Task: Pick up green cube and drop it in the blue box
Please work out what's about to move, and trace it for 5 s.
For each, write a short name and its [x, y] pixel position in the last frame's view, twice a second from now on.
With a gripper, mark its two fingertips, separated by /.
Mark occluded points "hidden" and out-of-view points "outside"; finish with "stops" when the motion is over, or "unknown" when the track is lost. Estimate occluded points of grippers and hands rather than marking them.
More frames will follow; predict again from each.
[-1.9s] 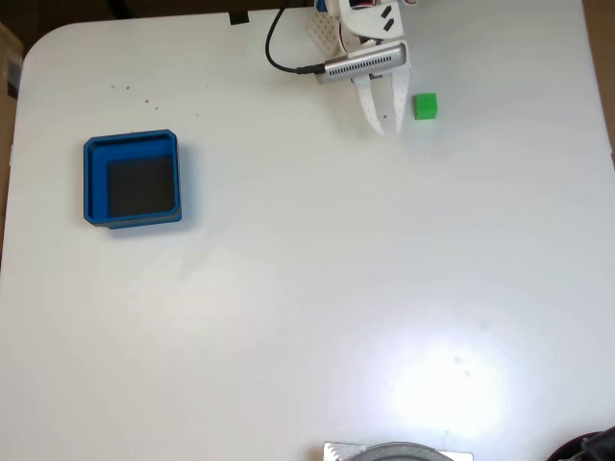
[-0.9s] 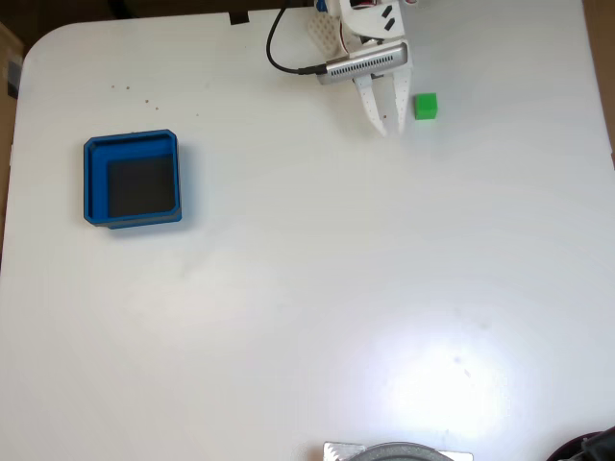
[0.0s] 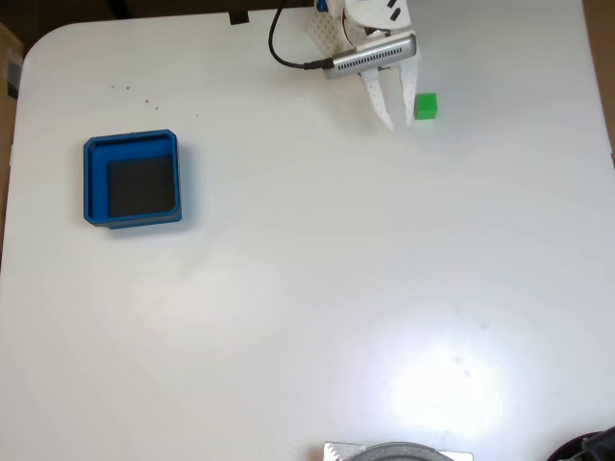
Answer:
gripper: [405, 126]/[405, 126] [421, 125]/[421, 126] [425, 123]/[424, 123] [406, 97]/[405, 97] [419, 83]/[418, 83] [424, 78]/[423, 79] [423, 76]/[422, 76] [424, 74]/[423, 79] [433, 81]/[431, 87] [433, 82]/[429, 93] [433, 82]/[425, 105]

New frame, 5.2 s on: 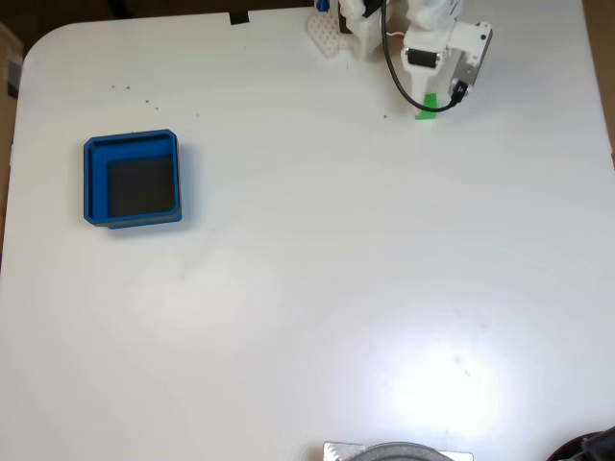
green cube: [426, 106] [426, 106] [426, 106] [426, 106] [426, 106] [426, 106] [426, 106] [426, 106] [426, 102] [426, 97] [443, 101]
gripper: [431, 83]/[423, 106] [431, 76]/[432, 100] [436, 85]/[438, 109] [431, 87]/[433, 112] [426, 90]/[428, 115] [423, 89]/[424, 114] [423, 89]/[424, 114] [423, 89]/[424, 112] [423, 89]/[424, 96] [423, 89]/[424, 95] [433, 90]/[434, 96]

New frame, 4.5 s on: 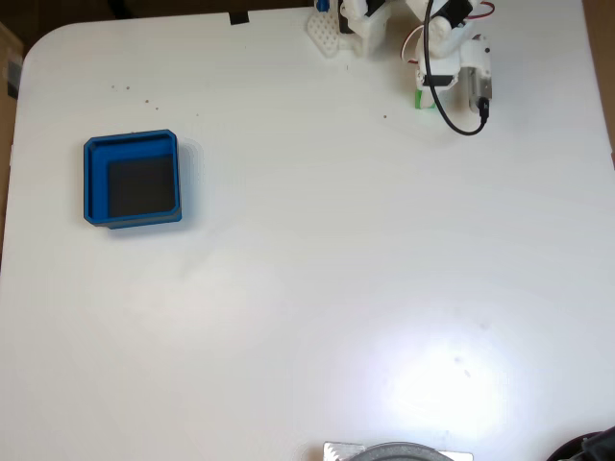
green cube: [426, 97] [443, 101] [449, 111] [409, 140] [373, 153] [341, 154] [241, 133] [205, 142] [174, 154] [155, 163] [139, 170]
gripper: [423, 89]/[424, 95] [433, 90]/[434, 96] [455, 104]/[454, 110] [428, 138]/[423, 142] [379, 156]/[371, 158] [370, 157]/[361, 158] [236, 132]/[228, 129] [216, 146]/[209, 142] [182, 161]/[175, 157] [164, 176]/[159, 171] [146, 181]/[142, 176]

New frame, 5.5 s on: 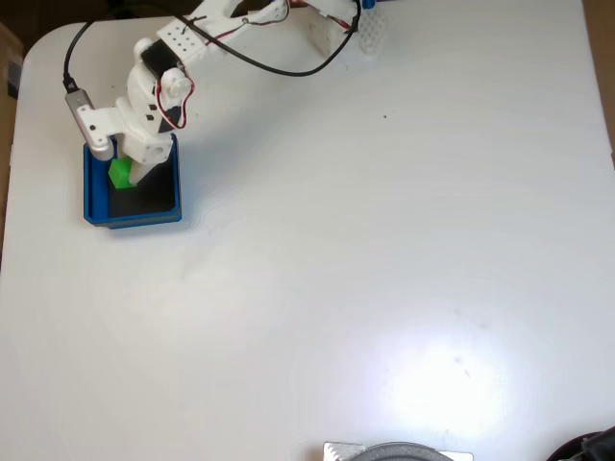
green cube: [123, 173] [122, 178] [121, 182] stops
gripper: [129, 185]/[125, 179] [128, 184]/[124, 179] [127, 184]/[121, 175] [124, 180]/[118, 172] [114, 158]/[108, 149] [149, 125]/[143, 117] [181, 99]/[175, 91] [204, 89]/[197, 81] [233, 98]/[225, 91] [260, 114]/[250, 109] [286, 130]/[276, 126]

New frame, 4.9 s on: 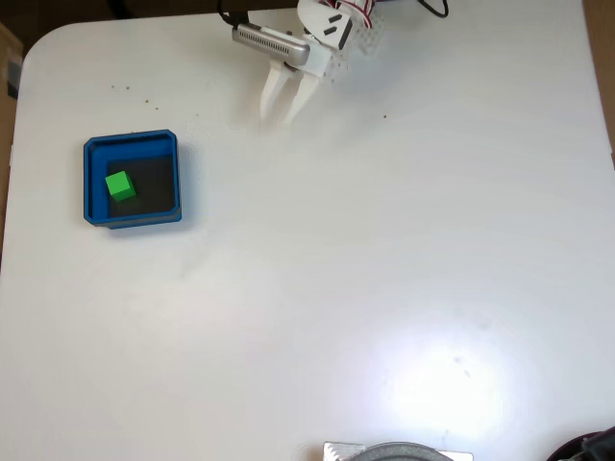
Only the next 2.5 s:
gripper: [278, 127]/[268, 123] [323, 139]/[312, 137] [371, 140]/[360, 141] [391, 137]/[380, 139] [399, 133]/[399, 133] [400, 133]/[400, 133]

